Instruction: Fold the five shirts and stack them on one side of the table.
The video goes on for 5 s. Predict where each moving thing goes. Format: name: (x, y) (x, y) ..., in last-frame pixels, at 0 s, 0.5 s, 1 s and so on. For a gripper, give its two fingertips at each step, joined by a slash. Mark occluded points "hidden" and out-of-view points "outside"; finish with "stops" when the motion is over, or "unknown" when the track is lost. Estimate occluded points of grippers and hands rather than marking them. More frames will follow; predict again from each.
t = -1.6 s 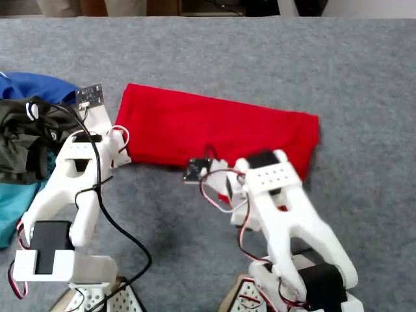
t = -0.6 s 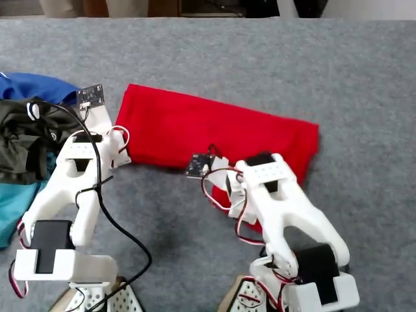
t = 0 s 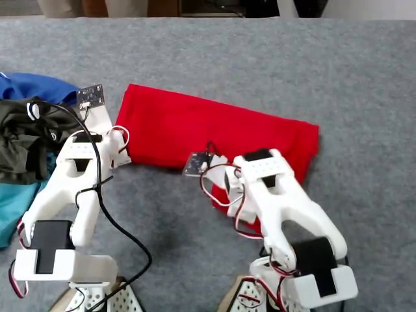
red shirt: (222, 148) (222, 148) (222, 148) (222, 148) (222, 147) (222, 145) (222, 144) (222, 144) (221, 141) (217, 134) (215, 129)
right gripper: (256, 201)/(245, 217) (252, 203)/(241, 219) (249, 204)/(237, 220) (249, 204)/(238, 220) (251, 205)/(241, 219) (251, 207)/(246, 214) (250, 208)/(246, 213) (251, 204)/(247, 209) (256, 184)/(252, 190) (264, 139)/(260, 144) (269, 112)/(265, 118)

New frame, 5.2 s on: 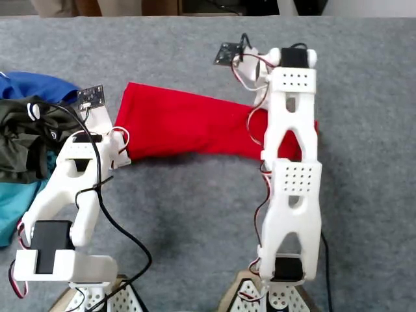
left gripper: (113, 166)/(107, 167) (113, 166)/(107, 167) (113, 166)/(107, 167) (113, 166)/(107, 167) (115, 150)/(101, 152) (118, 130)/(94, 133) (124, 124)/(97, 127) (129, 122)/(101, 124) (128, 122)/(105, 124) (122, 122)/(116, 122) (159, 117)/(153, 116)
right gripper: (270, 107)/(266, 112) (276, 101)/(272, 106) (274, 97)/(266, 106) (271, 94)/(261, 106) (283, 115)/(271, 127) (298, 142)/(284, 153) (312, 173)/(296, 182) (323, 198)/(306, 205) (323, 198)/(306, 205) (324, 199)/(307, 205) (331, 204)/(312, 206)

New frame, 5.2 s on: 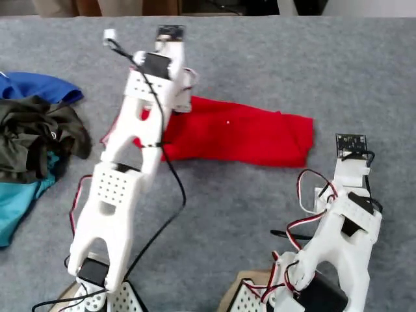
red shirt: (218, 130) (231, 131) (249, 131) (259, 130) (259, 140) (258, 147) (258, 147) (258, 147) (258, 147) (258, 147) (259, 143)
left gripper: (174, 114)/(168, 114) (226, 122)/(220, 121) (259, 130)/(253, 129) (281, 137)/(272, 135) (290, 144)/(279, 142) (255, 122)/(243, 121) (197, 92)/(185, 94) (166, 101)/(155, 103) (169, 130)/(158, 131) (165, 157)/(154, 159) (164, 168)/(152, 170)
right gripper: (333, 205)/(315, 206) (333, 205)/(315, 206) (333, 205)/(315, 206) (333, 205)/(315, 206) (333, 205)/(315, 206) (338, 201)/(319, 201) (332, 171)/(314, 174) (308, 126)/(292, 135) (291, 115)/(277, 125) (283, 117)/(269, 129) (284, 114)/(273, 123)

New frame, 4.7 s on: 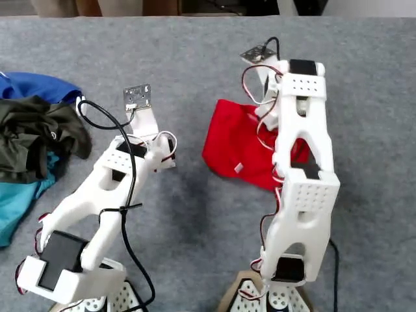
red shirt: (258, 147) (259, 141) stops
right gripper: (280, 118)/(266, 130) (286, 111)/(278, 119) (293, 105)/(286, 111) (293, 107)/(283, 116) (285, 121)/(273, 131) (279, 130)/(265, 140) (270, 133)/(263, 140) (270, 126)/(266, 131) (297, 133)/(292, 137) (298, 141)/(292, 146) (295, 133)/(285, 141)

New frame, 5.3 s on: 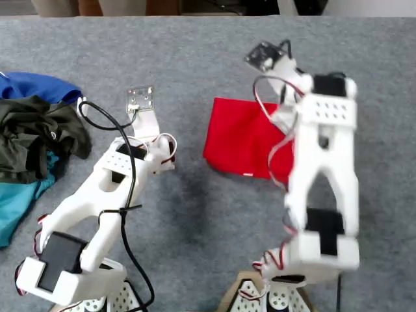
left gripper: (163, 170)/(151, 172) (186, 149)/(175, 151) (215, 122)/(203, 124) (233, 122)/(222, 124) (236, 122)/(225, 123) (233, 121)/(222, 122) (228, 120)/(217, 121) stops
right gripper: (293, 128)/(281, 138) (301, 113)/(289, 122) (317, 108)/(305, 116) (315, 109)/(304, 117) (308, 121)/(300, 128) (309, 129)/(302, 135) (315, 131)/(305, 138) (309, 133)/(300, 140) (301, 134)/(292, 142) (297, 142)/(287, 150) (294, 151)/(284, 159)

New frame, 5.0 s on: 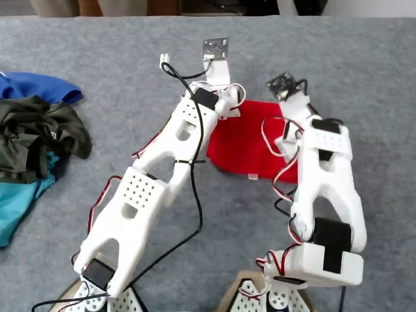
red shirt: (260, 141) (262, 142) (261, 142) (261, 142) (261, 142) (261, 142) (262, 141) (264, 140) (306, 152) (364, 202) (396, 233)
left gripper: (228, 120)/(216, 121) (227, 120)/(216, 121) (227, 120)/(216, 121) (227, 120)/(216, 121) (226, 115)/(214, 115) (217, 127)/(204, 125) (203, 126)/(185, 125) (195, 126)/(175, 124) stops
right gripper: (294, 151)/(284, 159) (302, 156)/(292, 163) (307, 150)/(297, 157) (304, 147)/(294, 155) (315, 157)/(302, 161) (317, 156)/(296, 159) (308, 150)/(295, 153) (306, 148)/(299, 150) (349, 164)/(344, 163) outside outside

